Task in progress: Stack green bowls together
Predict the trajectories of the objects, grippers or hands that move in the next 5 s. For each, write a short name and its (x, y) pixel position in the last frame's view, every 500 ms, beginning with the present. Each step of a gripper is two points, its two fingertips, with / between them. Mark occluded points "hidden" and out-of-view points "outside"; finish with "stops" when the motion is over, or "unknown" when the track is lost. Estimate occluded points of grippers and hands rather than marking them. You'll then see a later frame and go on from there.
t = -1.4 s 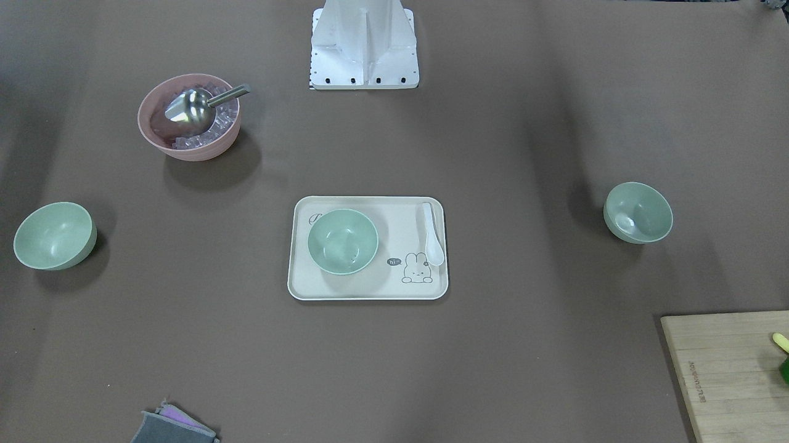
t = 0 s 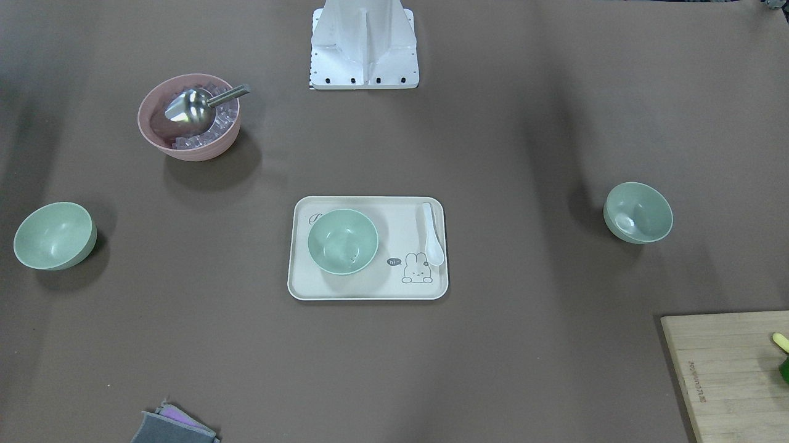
green bowl: (54, 236) (54, 236) (54, 236) (54, 236) (56, 236) (60, 236) (79, 235) (196, 237) (282, 233) (330, 224) (336, 226)
robot's right gripper: outside outside outside (25, 226)/outside (39, 231)/(1, 234) (32, 233)/(21, 234) (43, 237)/(41, 237) (158, 241)/(157, 241) (271, 228)/(270, 227) (306, 220)/(304, 220) (313, 221)/(311, 221)

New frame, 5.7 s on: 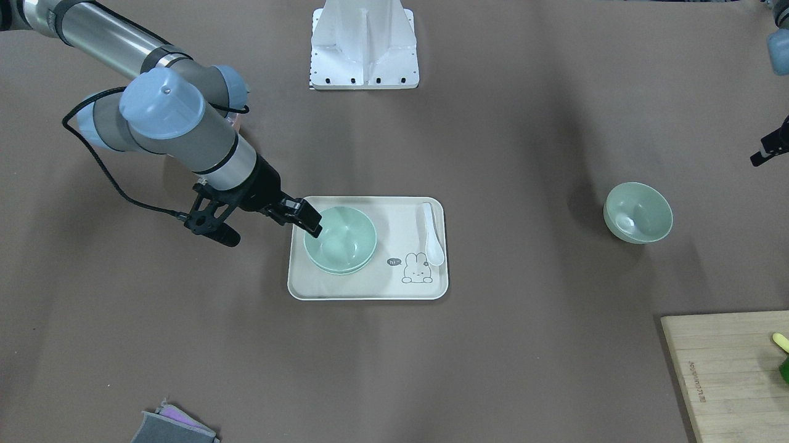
green bowl: (637, 213) (637, 213) (630, 214) (609, 217) (588, 220) (519, 219) (409, 215) (332, 213) (332, 216) (332, 220) (335, 226)
robot's left gripper: outside/(753, 164) (734, 199)/(698, 196) (686, 209)/(654, 207) (664, 211)/(652, 210) (642, 211)/(640, 211) (538, 219)/(536, 219) (412, 214)/(410, 215) (362, 203)/(360, 203) (363, 206)/(361, 206) (367, 212)/(365, 212) (374, 220)/(372, 220)
robot's right gripper: (316, 235)/(288, 225) (222, 240)/(187, 226) (122, 236)/(83, 231) (89, 235)/(50, 231) (64, 233)/(24, 230) (13, 220)/outside outside stops

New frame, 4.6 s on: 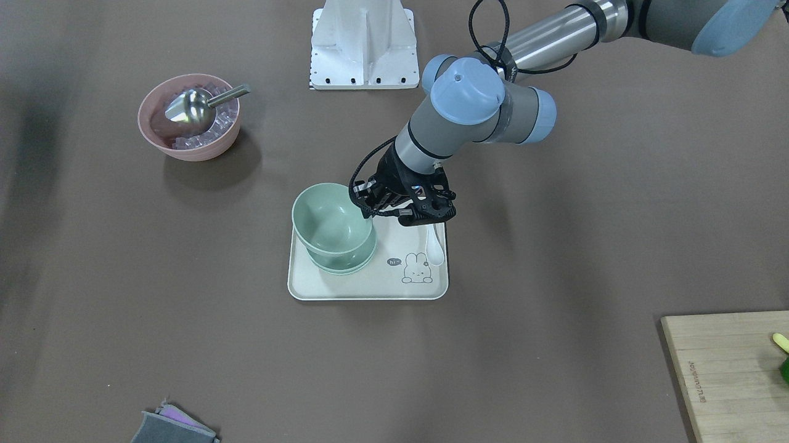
green bowl: (332, 220) (336, 227) (339, 235) stops
robot's left gripper: (368, 213)/(366, 213) (374, 221)/(373, 221) (385, 225)/(361, 227) (438, 218)/(397, 222) (604, 190)/(558, 185) (768, 175)/(716, 164) outside/(777, 154) outside/(778, 155) stops

